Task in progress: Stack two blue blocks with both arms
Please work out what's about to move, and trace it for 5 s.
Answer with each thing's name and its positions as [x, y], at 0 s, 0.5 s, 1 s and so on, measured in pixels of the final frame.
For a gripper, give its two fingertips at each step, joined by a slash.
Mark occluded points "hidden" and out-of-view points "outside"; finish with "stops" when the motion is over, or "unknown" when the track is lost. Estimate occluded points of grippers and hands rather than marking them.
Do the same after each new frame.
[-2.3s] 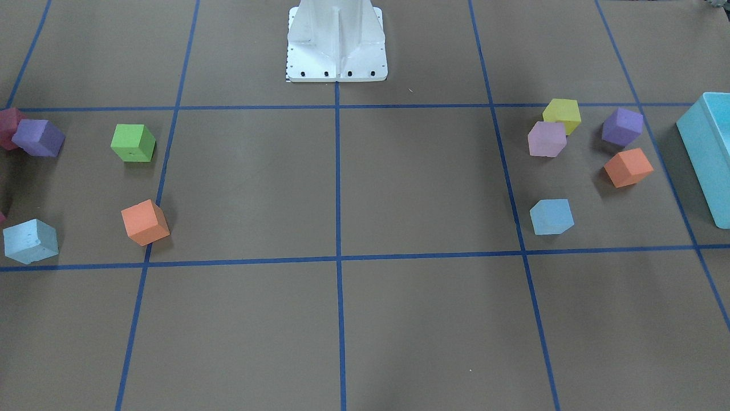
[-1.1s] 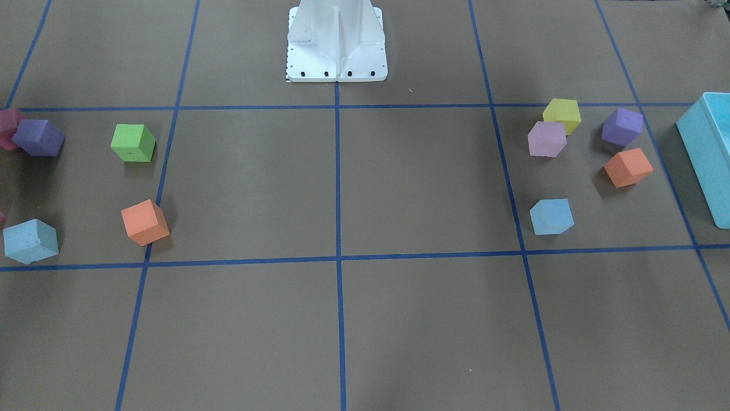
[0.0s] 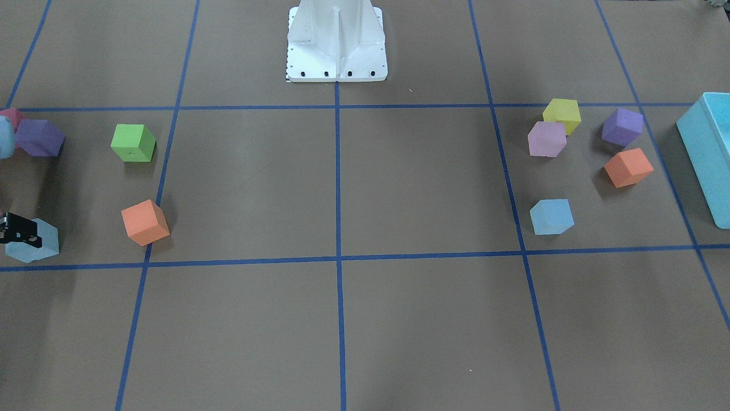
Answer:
light blue block: [31, 241] [31, 241] [31, 241] [31, 241] [32, 241] [56, 241] [87, 234] [162, 214] [249, 191] [303, 177] [320, 176]
robot's left gripper: outside outside outside outside outside outside [684, 181]/[643, 180] [594, 201]/[555, 201] [576, 216]/[537, 217] [577, 222]/[539, 223] [574, 222]/[537, 222]
robot's right gripper: [40, 243]/outside [47, 241]/[3, 255] [52, 234]/[9, 247] [55, 233]/[15, 245] [55, 237]/[28, 245] [72, 238]/[44, 246] [136, 222]/[105, 228] [237, 203]/[207, 206] [291, 183]/[263, 185] [321, 169]/[295, 170] [332, 175]/[307, 176]

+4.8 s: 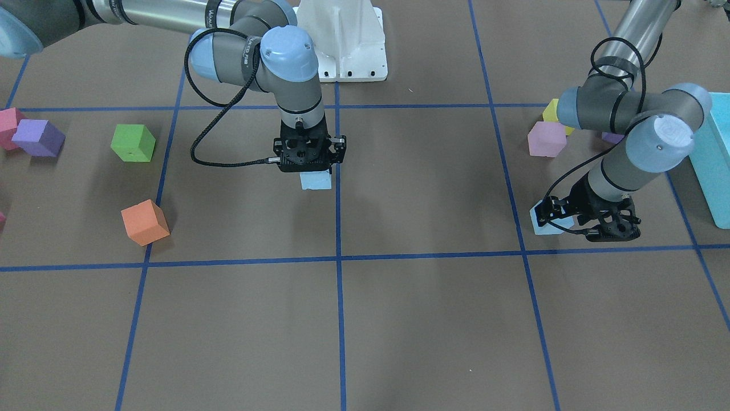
light blue block: [316, 174] [326, 181] [335, 188] [339, 192] stops
light blue block: [551, 217] [551, 217] [551, 217] [550, 217] [547, 216] [535, 214] [472, 201] [404, 187] [341, 175] stops
robot's left gripper: [576, 222]/[538, 223] [572, 222]/[535, 222] [569, 222]/[533, 222] [564, 223]/[533, 223] [554, 222]/[531, 223] [516, 213]/[492, 216] [435, 189]/[410, 194] [379, 176]/[353, 181] [351, 170]/[327, 173] [345, 175]/[320, 177] [348, 181]/[323, 183]
robot's right gripper: [329, 173]/[304, 174] [341, 179]/[316, 180] [349, 192]/[324, 193] [360, 191]/[322, 192] [353, 191]/[311, 192] [247, 203]/[200, 206] [92, 227]/[39, 235] outside outside outside outside

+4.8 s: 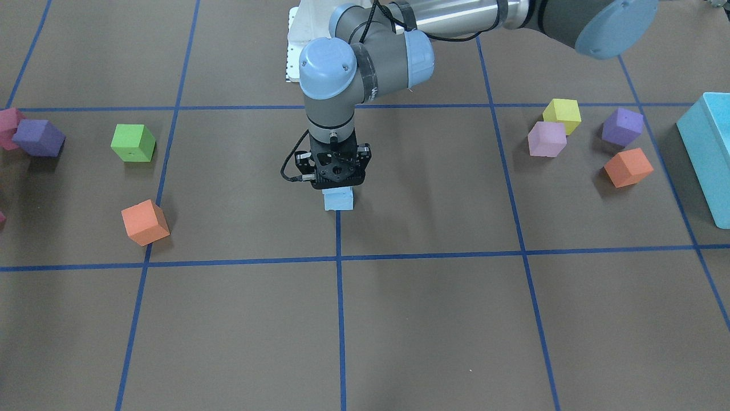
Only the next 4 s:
robot's left gripper: [347, 179]/[322, 182] [349, 182]/[324, 184] [354, 180]/[319, 183] [412, 187]/[364, 185] [599, 184]/[545, 175] outside/[704, 156] outside outside outside

